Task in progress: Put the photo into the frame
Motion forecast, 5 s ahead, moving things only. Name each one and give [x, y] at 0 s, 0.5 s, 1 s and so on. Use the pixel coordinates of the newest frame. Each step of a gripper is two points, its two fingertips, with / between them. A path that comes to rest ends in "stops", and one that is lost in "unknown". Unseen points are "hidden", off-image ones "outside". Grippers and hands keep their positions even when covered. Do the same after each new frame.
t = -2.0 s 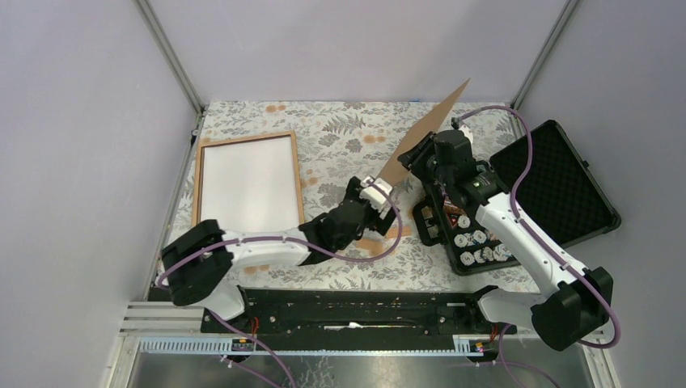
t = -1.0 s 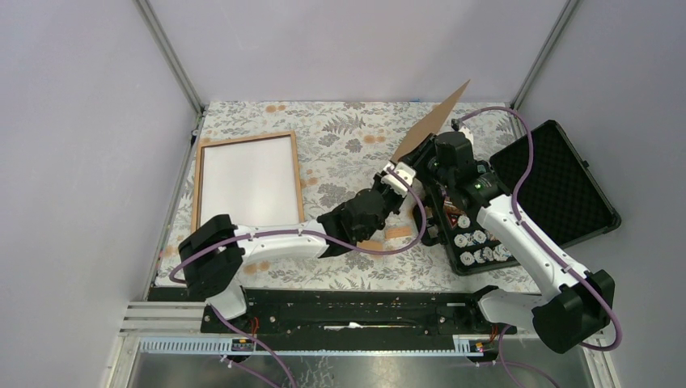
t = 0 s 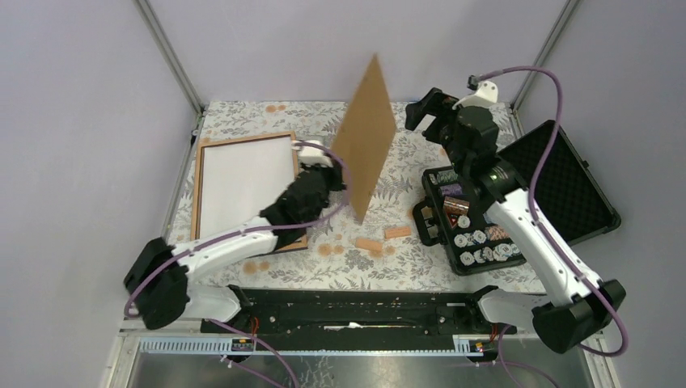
brown backing board: [363, 137] [280, 144] [259, 153] [245, 156] [245, 161] [243, 163] [243, 164] [243, 167] [245, 168] [248, 167] [252, 170]
robot's left gripper: [341, 160]/[341, 160] [257, 166]/[257, 166] [227, 179]/[227, 179] [215, 182]/[215, 182] [217, 187]/[217, 187] [214, 190]/[214, 190] [216, 191]/[216, 191] [215, 191]/[215, 191] [218, 194]/[218, 194] [219, 194]/[219, 194] [218, 214]/[221, 203]
robot's right gripper: [409, 106]/[440, 116] [387, 146]/[414, 151] [379, 144]/[405, 149] [374, 148]/[398, 153] [372, 150]/[395, 154] stops

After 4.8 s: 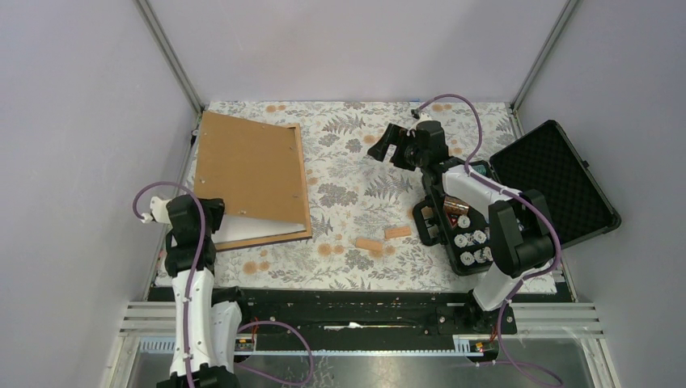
brown backing board: [251, 168] [254, 173] [257, 179] [260, 181] [264, 182] [268, 182] [274, 182] [283, 183] [293, 183] stops
wooden picture frame: [253, 187] [255, 184] [257, 182] [260, 181] [264, 182] [268, 182] [274, 182] [283, 183] [293, 183] stops
robot's left gripper: [218, 206]/[220, 199] [219, 217]/[223, 205] [228, 225]/[231, 212] [216, 238]/[223, 208] [273, 207]/[294, 190] [302, 210]/[326, 197] [354, 189]/[373, 177] [319, 135]/[341, 122] [272, 149]/[294, 134] [276, 162]/[299, 148] [279, 155]/[301, 142]
robot's right gripper: [369, 151]/[391, 158] [369, 151]/[391, 157] [369, 155]/[390, 162] [367, 156]/[388, 163] [366, 158]/[387, 165] [365, 159]/[386, 165] [377, 156]/[399, 163] [370, 160]/[393, 167] [338, 177]/[363, 178] [342, 182]/[364, 181] [344, 182]/[362, 181]

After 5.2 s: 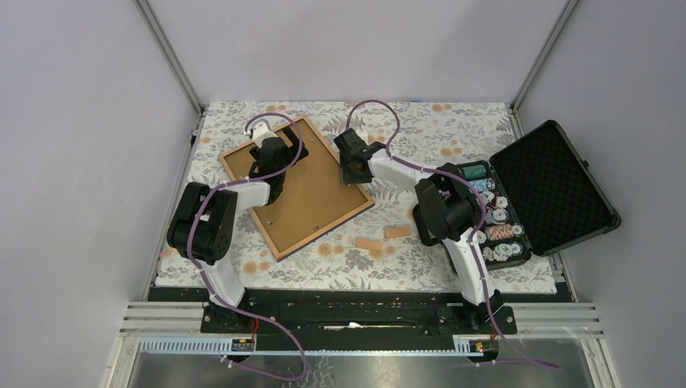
brown backing board: [295, 183] [294, 184] [294, 184] [294, 184] [291, 180] [289, 175] [298, 180] [306, 185] [312, 189] stops
wooden picture frame: [295, 183] [294, 184] [294, 184] [294, 184] [291, 180] [289, 175] [298, 180] [306, 185] [312, 189] stops
robot's right gripper: [347, 182]/[360, 181] [351, 181]/[358, 180] [343, 185]/[367, 179] [328, 160]/[347, 157] [334, 157]/[336, 157] [347, 174]/[347, 174] [352, 183]/[372, 187] [362, 160]/[382, 164] [359, 164]/[380, 166] [363, 165]/[375, 167] [372, 166]/[372, 166]

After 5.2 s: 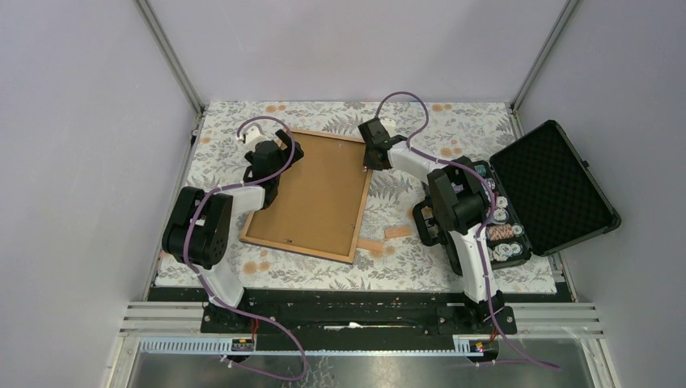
brown backing board: [313, 193] [313, 193] [313, 193] [313, 193] [313, 193] [312, 190] [311, 183] [316, 172] stops
wooden picture frame: [313, 193] [313, 193] [313, 193] [313, 193] [313, 193] [312, 190] [311, 183] [316, 172] stops
robot's left gripper: [276, 158]/[297, 143] [276, 159]/[297, 144] [275, 159]/[297, 145] [289, 180]/[313, 164] [283, 253]/[301, 229] [282, 252]/[300, 228] [253, 220]/[273, 199] [246, 186]/[268, 170] stops
robot's right gripper: [371, 167]/[372, 167] [365, 166]/[380, 168] [362, 165]/[382, 166] [352, 148]/[375, 137] [348, 151]/[368, 138] [353, 146]/[366, 139] [371, 155]/[376, 153] [382, 177]/[388, 174] [369, 167]/[394, 159] [368, 144]/[393, 146] [372, 161]/[391, 162]

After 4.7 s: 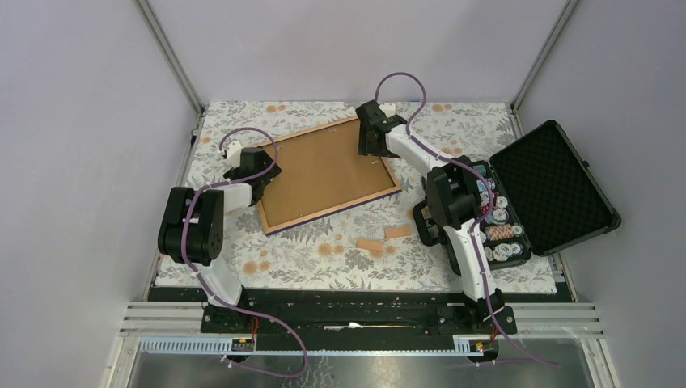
brown backing board: [318, 171] [318, 171] [318, 171] [318, 171] [318, 171] [318, 171] [318, 171] [313, 163] [307, 162] [300, 170] [298, 169]
wooden picture frame: [318, 171] [318, 171] [318, 171] [318, 171] [318, 171] [318, 171] [318, 171] [313, 163] [307, 162] [300, 170] [298, 169]
robot's left gripper: [251, 185]/[272, 167] [251, 184]/[272, 167] [251, 184]/[272, 167] [251, 184]/[272, 167] [258, 188]/[279, 167] [310, 244]/[334, 226] [300, 226]/[322, 207] [289, 213]/[309, 193] [264, 202]/[280, 180] [250, 199]/[265, 177] [256, 198]/[269, 179]
robot's right gripper: [369, 153]/[393, 155] [372, 161]/[390, 162] [381, 162]/[388, 162] [376, 164]/[391, 163] [370, 163]/[395, 163] [365, 150]/[384, 148] [374, 149]/[380, 148] [373, 152]/[377, 152] [368, 166]/[372, 165] [352, 195]/[359, 196] [318, 201]/[345, 195]

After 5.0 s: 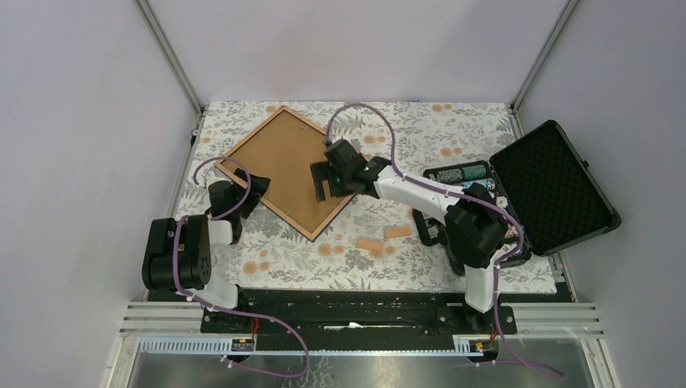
robot's left gripper: [256, 198]/[269, 179] [255, 207]/[267, 187] [259, 206]/[271, 187] [256, 203]/[270, 184] [257, 201]/[270, 181] [257, 201]/[270, 181] [258, 202]/[272, 183] [290, 216]/[311, 201] [296, 238]/[315, 223] [279, 233]/[298, 215] [279, 234]/[297, 217]
robot's right gripper: [318, 196]/[345, 189] [324, 134]/[350, 126] [344, 150]/[364, 148] [344, 163]/[361, 164] [344, 162]/[360, 160] [351, 159]/[356, 158] [350, 160]/[355, 159] [352, 167]/[357, 168] [351, 194]/[356, 196] [334, 199]/[358, 204] [348, 155]/[371, 160]

